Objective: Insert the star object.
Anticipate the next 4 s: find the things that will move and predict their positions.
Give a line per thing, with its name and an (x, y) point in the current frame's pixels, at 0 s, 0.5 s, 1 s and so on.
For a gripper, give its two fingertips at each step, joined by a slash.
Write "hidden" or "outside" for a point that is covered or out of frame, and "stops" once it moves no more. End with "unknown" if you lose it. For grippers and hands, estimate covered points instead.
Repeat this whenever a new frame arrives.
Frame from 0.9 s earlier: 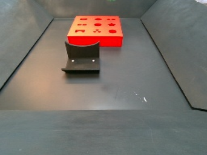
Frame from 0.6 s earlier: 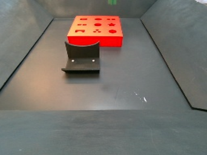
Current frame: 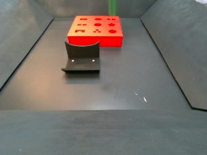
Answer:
green star peg: (113, 7) (110, 8) (109, 10) (110, 11) (111, 12) (112, 12) (110, 12) stops
robot gripper: outside outside outside outside outside (106, 2)/(116, 2) (105, 4)/(114, 4) (103, 7)/(112, 8) (103, 9)/(113, 9)

